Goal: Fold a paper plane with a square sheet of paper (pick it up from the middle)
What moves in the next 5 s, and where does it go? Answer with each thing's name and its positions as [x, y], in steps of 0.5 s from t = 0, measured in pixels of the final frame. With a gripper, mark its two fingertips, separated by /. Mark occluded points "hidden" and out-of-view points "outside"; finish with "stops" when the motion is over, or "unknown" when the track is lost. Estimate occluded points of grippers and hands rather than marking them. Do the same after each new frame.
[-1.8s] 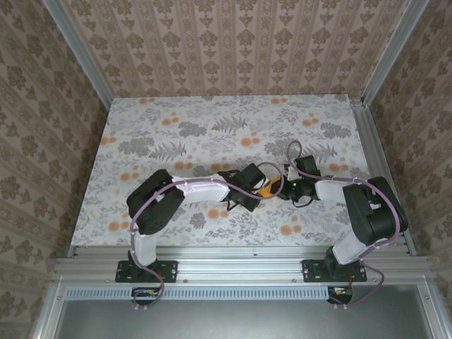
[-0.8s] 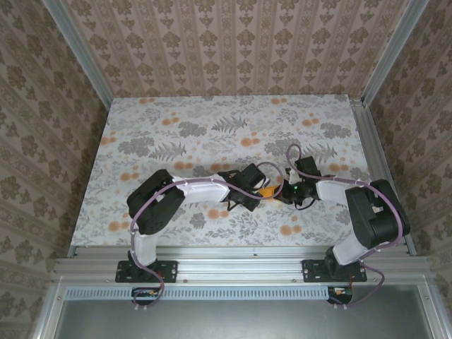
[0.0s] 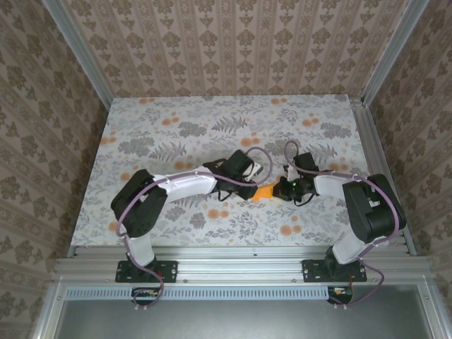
orange folded paper: [264, 191] [264, 191] [264, 191] [264, 191] [263, 189] [263, 187] [262, 186] [261, 185] stops
robot's right gripper: [273, 196]/[273, 196] [273, 195]/[273, 195] [273, 195]/[274, 195] [273, 195]/[274, 195] [280, 182]/[283, 184] [266, 181]/[267, 181] [264, 179]/[264, 180] [265, 176]/[265, 177] [267, 174]/[267, 174] [256, 176]/[257, 176] [259, 177]/[259, 177]

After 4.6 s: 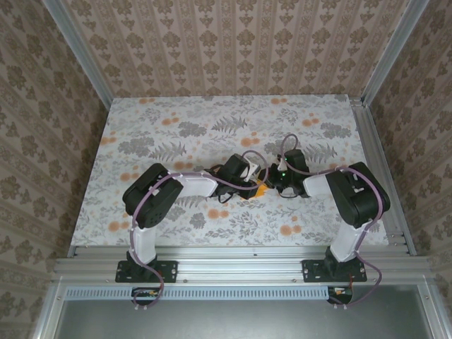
robot's left gripper: [251, 190]/[254, 191] [251, 190]/[253, 191] [249, 190]/[251, 191] [248, 191]/[250, 192] [247, 191]/[249, 192] [246, 193]/[248, 195] [246, 195]/[248, 196] [247, 198]/[249, 199] [247, 201]/[249, 203] [245, 210]/[248, 212] [239, 221]/[241, 223]
robot's right gripper: [257, 178]/[257, 178] [261, 175]/[261, 175] [268, 168]/[268, 168] [278, 157]/[278, 157] [275, 160]/[275, 161] [253, 178]/[253, 179] [253, 181]/[254, 181] [254, 181]/[254, 182] [254, 182]/[255, 182] [254, 182]/[254, 182] [256, 176]/[256, 177]

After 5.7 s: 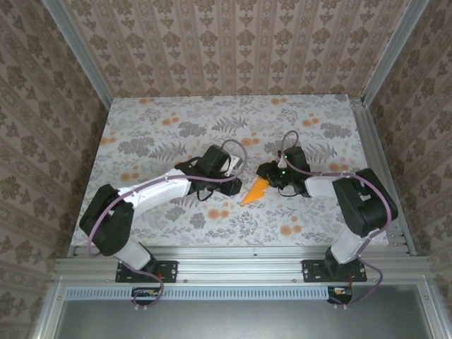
orange folded paper: [261, 182] [262, 181] [262, 179] [261, 179] [261, 179] [260, 179] [259, 174] stops
robot's left gripper: [233, 185]/[239, 188] [245, 182]/[253, 186] [248, 185]/[256, 190] [249, 186]/[256, 193] [246, 186]/[252, 192] [246, 188]/[247, 190] [245, 183]/[245, 183] stops
robot's right gripper: [256, 173]/[260, 176] [278, 171]/[284, 177] [280, 178]/[286, 184] [279, 178]/[286, 185] [279, 178]/[285, 185] [277, 179]/[283, 185] [261, 182]/[267, 189] [254, 177]/[260, 186] stops

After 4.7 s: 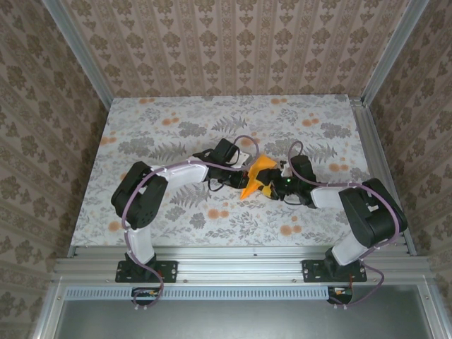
robot's left gripper: [246, 184]/[246, 184] [246, 184]/[247, 184] [248, 184]/[248, 184] [248, 183]/[248, 183] [247, 182]/[247, 182] [247, 179]/[247, 179] [247, 178]/[247, 178] [247, 177]/[248, 177] [238, 173]/[244, 172] [227, 181]/[233, 179] [226, 182]/[233, 181]
robot's right gripper: [253, 180]/[259, 189] [253, 179]/[257, 188] [250, 177]/[254, 185] [249, 175]/[253, 183] [249, 178]/[252, 185] [249, 179]/[252, 185] [249, 177]/[250, 180] [249, 178]/[250, 179] [255, 180]/[256, 180] [257, 191]/[260, 191] [254, 190]/[257, 190]

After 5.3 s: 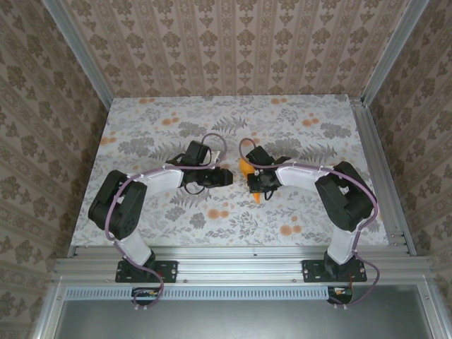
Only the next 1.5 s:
robot's left gripper: [226, 183]/[232, 182] [225, 183]/[232, 182] [217, 181]/[225, 181] [162, 158]/[185, 161]
robot's right gripper: [253, 189]/[256, 189] [251, 191]/[256, 191] [249, 181]/[260, 180] [277, 159]/[299, 157]

